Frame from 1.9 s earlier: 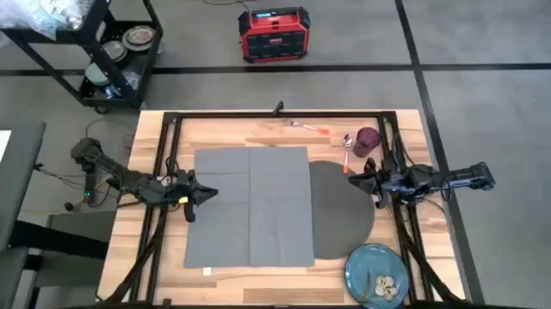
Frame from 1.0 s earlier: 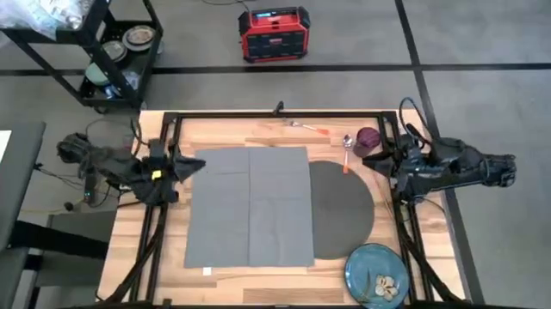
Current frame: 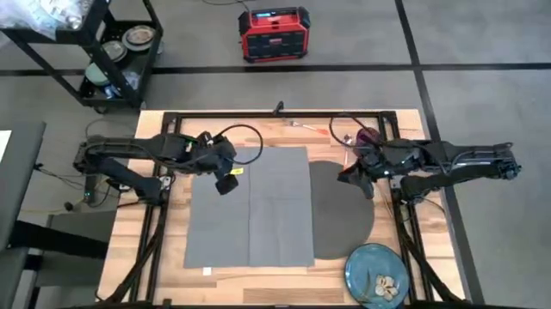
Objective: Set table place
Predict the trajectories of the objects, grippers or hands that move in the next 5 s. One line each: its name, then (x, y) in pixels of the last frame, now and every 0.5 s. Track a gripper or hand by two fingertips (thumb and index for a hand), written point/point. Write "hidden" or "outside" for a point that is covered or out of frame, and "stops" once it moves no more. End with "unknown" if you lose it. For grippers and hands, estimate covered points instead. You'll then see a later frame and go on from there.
left gripper: (228, 165)/(228, 167) (215, 152)/(215, 154) (201, 146)/(195, 152) stops
right gripper: (337, 177)/(337, 179) (317, 157)/(318, 160) (310, 152)/(313, 154) (309, 152)/(313, 155) (307, 149)/(312, 153) (304, 144)/(310, 148) (302, 143)/(309, 148) (301, 142)/(307, 147) (300, 143)/(307, 148) (298, 148)/(305, 152) (297, 147)/(304, 151)

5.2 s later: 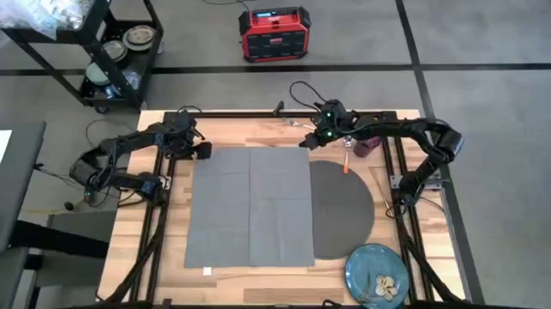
grey cloth napkin: (250, 208) (250, 208) (250, 208) (250, 207) (251, 204) (252, 201) (256, 197) (263, 205) (271, 207) stops
left gripper: (201, 150)/(195, 157) (201, 151)/(198, 154) (202, 150)/(201, 152) (208, 146)/(208, 148) (215, 139)/(215, 141) (223, 132)/(223, 134) (235, 127)/(235, 129) (271, 141)/(271, 142) (304, 148)/(304, 150) (311, 151)/(306, 156) (284, 181)/(276, 186)
right gripper: (299, 145)/(304, 149) (298, 145)/(300, 147) (297, 143)/(298, 144) (303, 140)/(303, 142) (309, 143)/(310, 145) (314, 145)/(315, 147) (314, 145)/(315, 147) (315, 144)/(316, 146) (318, 141)/(319, 143) (322, 139)/(323, 141) (324, 148)/(325, 150)

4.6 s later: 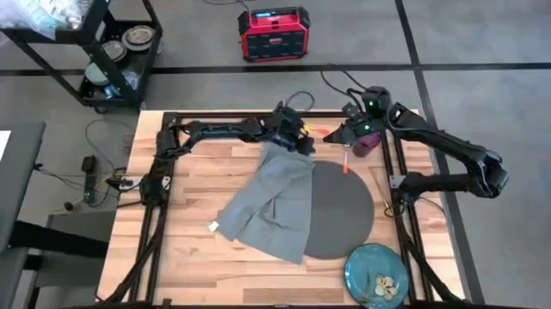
left gripper: (313, 152)/(307, 157) (277, 188)/(269, 193) (241, 224)/(231, 230) (230, 235)/(218, 239) (229, 232)/(217, 237) (228, 229)/(217, 235) (226, 230)/(217, 234) (223, 229)/(221, 231) (235, 228)/(234, 229) (262, 233)/(260, 235) (283, 242)/(282, 244)
right gripper: (323, 139)/(324, 141) (324, 151)/(325, 153) (325, 162)/(327, 165) (325, 165)/(328, 168) (326, 166)/(329, 169) (326, 167)/(330, 170) (326, 167)/(330, 170) (325, 166)/(329, 169) stops

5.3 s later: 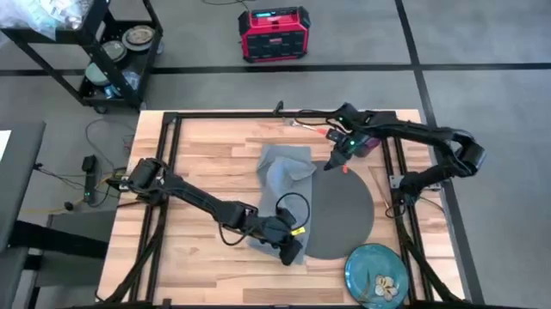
grey cloth napkin: (283, 204) (283, 204) (283, 204) (283, 204) (283, 204) (282, 204) (280, 203) (278, 200) (275, 193) (271, 173) (267, 158)
left gripper: (291, 245)/(289, 247) (291, 245)/(289, 247) (291, 245)/(289, 247) (291, 245)/(289, 247) (291, 245)/(289, 247) (278, 240)/(276, 242) (257, 237)/(255, 238) (241, 227)/(239, 229) (233, 197)/(232, 199) (217, 174)/(216, 177) (207, 165)/(207, 167)
right gripper: (323, 168)/(328, 170) (319, 167)/(325, 169) (315, 168)/(321, 170) (313, 168)/(319, 171) (311, 168)/(313, 169) (307, 153)/(308, 154) (302, 144)/(303, 145) (297, 129)/(298, 131) (293, 108)/(294, 110) (297, 88)/(298, 90) (303, 77)/(304, 79)

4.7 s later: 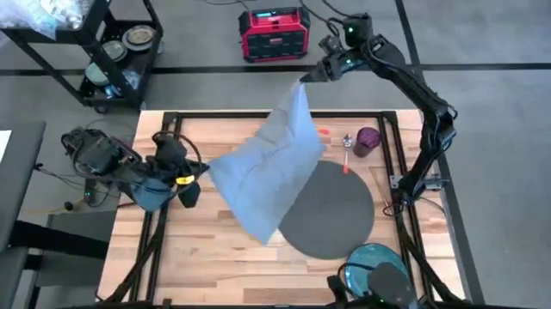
grey cloth napkin: (269, 163) (266, 155) (262, 147) (262, 148) (265, 146) (268, 144) (260, 153) (253, 156) (251, 145) (255, 148) (260, 156)
left gripper: (209, 166)/(209, 168) (205, 164)/(205, 167) (201, 163)/(201, 166) (204, 158)/(204, 161) (210, 154)/(210, 157) (219, 154)/(219, 157) (201, 165)/(201, 167) (185, 168)/(185, 170) (180, 161)/(180, 163) (192, 165)/(192, 167) (207, 174)/(207, 177)
right gripper: (300, 80)/(300, 82) (306, 76)/(306, 78) (312, 72)/(313, 75) (310, 72)/(310, 74) (311, 68)/(312, 71) (312, 68)/(313, 70) (294, 76)/(294, 77) (283, 77)/(283, 79) (281, 64)/(282, 66) (289, 73)/(290, 76) (298, 89)/(299, 91)
operator's hand: outside outside outside outside outside outside outside (323, 298)/(341, 284) (326, 286)/(343, 270) (333, 293)/(350, 279) (339, 303)/(357, 292)

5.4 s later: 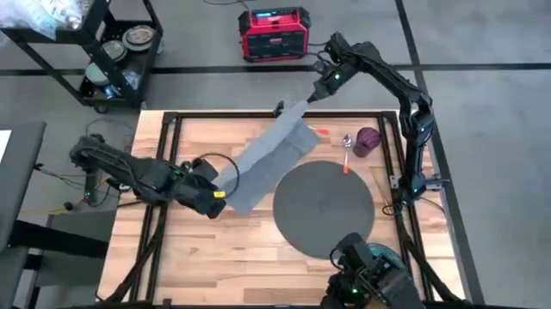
grey cloth napkin: (265, 160) (269, 165) (268, 156) (268, 147) (270, 143) (281, 157) (292, 171) (289, 173) (282, 172) (282, 174) (286, 178)
left gripper: (214, 187)/(214, 190) (226, 199)/(226, 202) (228, 180)/(228, 182) (230, 160)/(230, 162) (233, 147)/(233, 150) (235, 161)/(235, 164) (237, 176)/(237, 178) (233, 178)/(233, 180) (226, 176)/(226, 179) (231, 186)/(231, 189) (243, 204)/(243, 206)
right gripper: (307, 100)/(308, 102) (312, 120)/(313, 122) (307, 105)/(308, 107) (303, 91)/(304, 92) (300, 80)/(301, 82) (304, 88)/(305, 89) (308, 95)/(309, 96) (309, 95)/(310, 97) (309, 94)/(310, 96) (314, 103)/(315, 105) (322, 119)/(323, 120)

